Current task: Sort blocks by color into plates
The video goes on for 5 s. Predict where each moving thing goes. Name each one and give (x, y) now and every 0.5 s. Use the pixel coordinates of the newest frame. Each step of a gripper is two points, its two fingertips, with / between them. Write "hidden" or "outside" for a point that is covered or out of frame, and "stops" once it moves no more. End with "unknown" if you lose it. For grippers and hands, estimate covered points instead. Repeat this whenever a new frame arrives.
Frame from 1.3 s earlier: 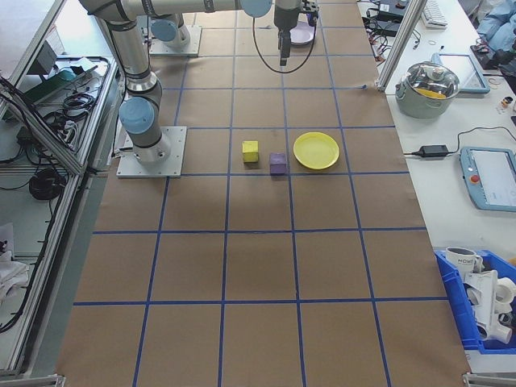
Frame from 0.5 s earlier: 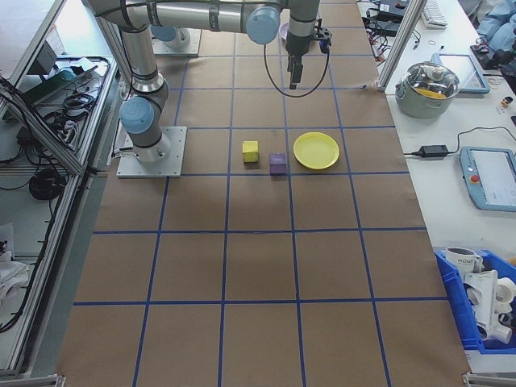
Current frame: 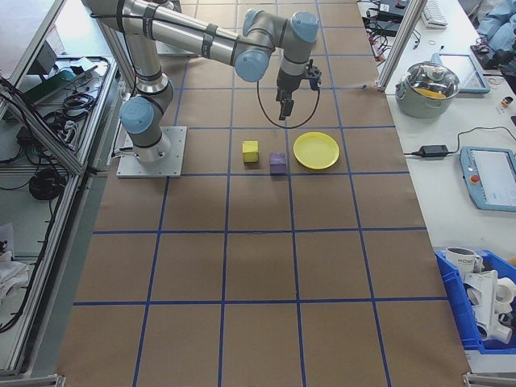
yellow block: (250, 152) (253, 149) (256, 146) (261, 143) (283, 144) (305, 145) (318, 145) stops
purple block: (278, 164) (278, 164) (278, 164) (278, 164) (278, 164) (278, 164) (278, 164) (278, 164) (278, 164) (275, 136) (271, 108)
right gripper: (281, 120)/(285, 114) (275, 130)/(279, 124) (268, 141)/(272, 134) (264, 150)/(267, 143) (287, 150)/(290, 143) (310, 149)/(312, 142) (316, 153)/(318, 145) (297, 161)/(300, 154) (279, 170)/(282, 163) (274, 142)/(277, 135) (270, 113)/(272, 107)

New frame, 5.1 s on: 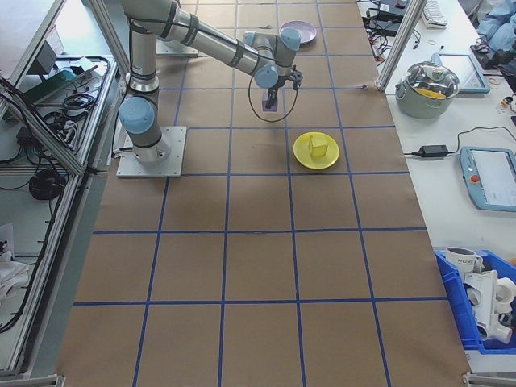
purple block: (270, 102) (266, 88) (263, 75) (262, 70) (263, 73) (263, 73) (263, 73) (263, 73) (263, 73) (263, 68) (263, 62)
right gripper: (269, 107)/(271, 102) (266, 94)/(268, 88) (263, 80)/(264, 74) (265, 79)/(267, 73) (272, 86)/(274, 80) (271, 80)/(273, 74) (270, 71)/(271, 66) (269, 66)/(269, 61) stops

